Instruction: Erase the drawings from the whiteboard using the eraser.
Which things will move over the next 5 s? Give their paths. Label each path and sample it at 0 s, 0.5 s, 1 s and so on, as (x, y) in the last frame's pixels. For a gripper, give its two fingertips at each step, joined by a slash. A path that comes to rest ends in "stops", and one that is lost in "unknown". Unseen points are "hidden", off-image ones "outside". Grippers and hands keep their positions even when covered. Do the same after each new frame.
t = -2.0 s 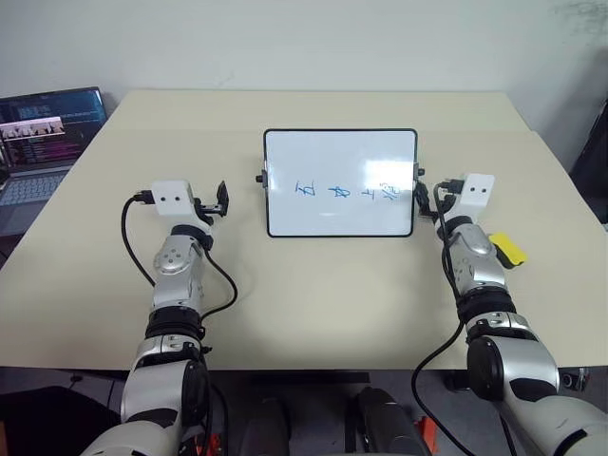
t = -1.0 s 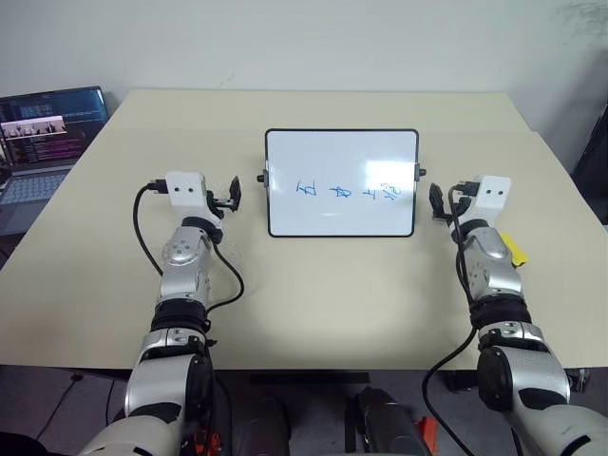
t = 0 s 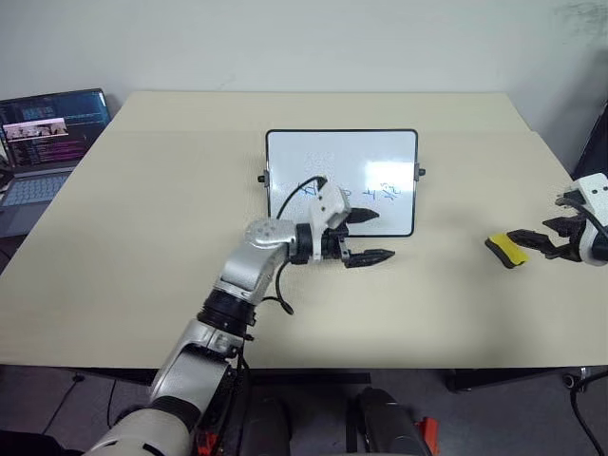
yellow and black eraser: (506, 251) (506, 251) (506, 251) (506, 251) (506, 251) (506, 251) (506, 251) (506, 251) (507, 249) (477, 206) (377, 160)
left gripper: (395, 253)/(380, 215) (409, 268)/(393, 227) (395, 263)/(378, 225) (393, 263)/(376, 226) (391, 264)/(374, 227) (389, 267)/(372, 230) (388, 267)/(371, 230) (388, 267)/(371, 229) (388, 266)/(371, 229) (346, 248)/(325, 213) (287, 225)/(261, 195)
right gripper: (506, 234)/(541, 222) (494, 245)/(528, 233) (486, 249)/(518, 238) (489, 249)/(522, 238) (488, 245)/(520, 237) (490, 248)/(522, 240) (487, 247)/(516, 239) (495, 250)/(514, 243) (499, 250)/(514, 243) (469, 209)/(484, 200) (369, 168)/(385, 153)

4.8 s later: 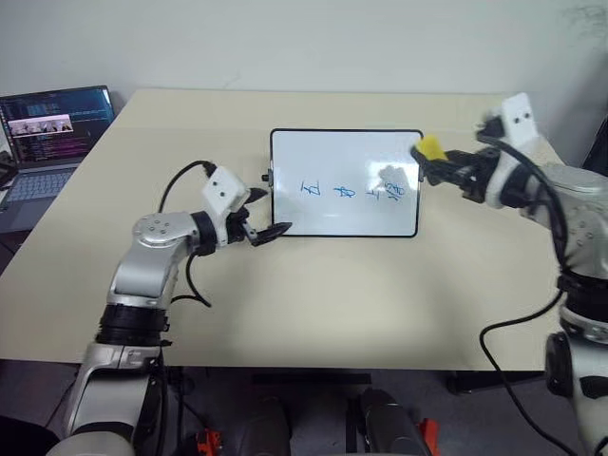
yellow and black eraser: (433, 159) (293, 162) (300, 169) (308, 173) (303, 203) (308, 204) (363, 188) (440, 195) (445, 189) (449, 203) (420, 188)
left gripper: (293, 223)/(268, 192) (279, 227)/(252, 199) (282, 228)/(255, 201) (285, 229)/(257, 201) (286, 230)/(259, 202) (288, 226)/(261, 198) (287, 218)/(261, 188) (279, 221)/(254, 190) stops
right gripper: (423, 165)/(440, 152) (289, 171)/(302, 155) (294, 177)/(308, 162) (300, 180)/(314, 165) (296, 210)/(309, 196) (302, 212)/(313, 196) (356, 196)/(368, 179) (428, 203)/(443, 187) (432, 196)/(448, 180) (437, 211)/(452, 194) (410, 196)/(425, 179)

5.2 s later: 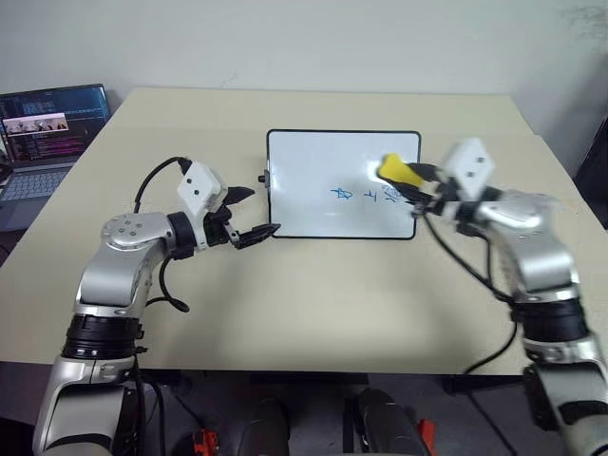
yellow and black eraser: (400, 173) (351, 164) (344, 191) (339, 222) (340, 192) (351, 184) (447, 217) (461, 196) (461, 196) (406, 176) (375, 171)
left gripper: (281, 224)/(256, 192) (286, 228)/(262, 196) (288, 228)/(264, 195) (288, 227)/(264, 194) (290, 225)/(266, 192) (290, 225)/(266, 192) (284, 224)/(261, 192) (281, 221)/(258, 189) (281, 221)/(258, 189) (291, 223)/(268, 190) (293, 223)/(271, 190)
right gripper: (390, 181)/(406, 164) (344, 172)/(357, 156) (337, 198)/(350, 183) (333, 229)/(344, 214) (333, 199)/(345, 184) (346, 192)/(357, 176) (437, 224)/(450, 208) (449, 203)/(465, 187) (448, 203)/(464, 187) (398, 183)/(411, 167) (368, 178)/(380, 162)

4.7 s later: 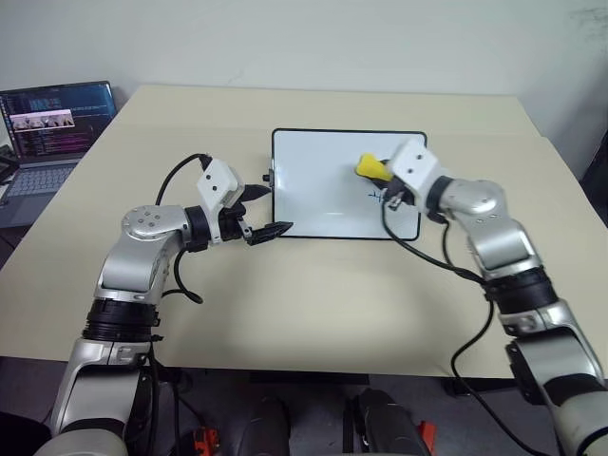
yellow and black eraser: (376, 171) (374, 172) (369, 190) (368, 221) (409, 195) (460, 188) (469, 186) (435, 180) (402, 173) (399, 202) (397, 231)
left gripper: (294, 222)/(272, 189) (293, 224)/(270, 191) (291, 225)/(269, 192) (287, 222)/(265, 189) (284, 218)/(262, 183) (275, 218)/(254, 182) (273, 219)/(251, 182) (277, 222)/(255, 186) (280, 226)/(259, 192) (279, 222)/(258, 188) (278, 219)/(257, 184)
right gripper: (369, 178)/(382, 162) (367, 178)/(380, 163) (363, 197)/(375, 182) (362, 228)/(372, 212) (401, 204)/(411, 184) (449, 197)/(462, 178) (458, 195)/(471, 176) (426, 189)/(439, 171) (395, 180)/(408, 164) (393, 209)/(405, 193) (391, 238)/(403, 222)

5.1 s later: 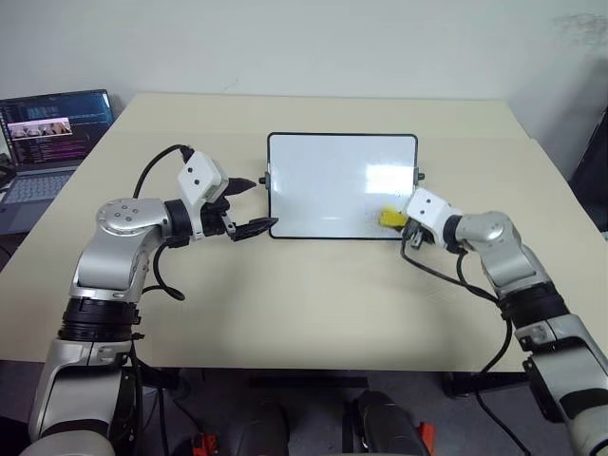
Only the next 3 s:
yellow and black eraser: (398, 220) (417, 179) (420, 194) (406, 210) (463, 179) (518, 244) (517, 258)
left gripper: (278, 219)/(257, 184) (279, 218)/(257, 183) (285, 213)/(264, 178) (284, 214)/(263, 179) (326, 215)/(308, 175) (420, 265)/(409, 220) (413, 269)/(401, 226)
right gripper: (392, 228)/(404, 212) (411, 186)/(423, 170) (414, 201)/(426, 185) (401, 218)/(412, 202) (453, 188)/(469, 171) (511, 248)/(526, 238) (505, 262)/(529, 252)

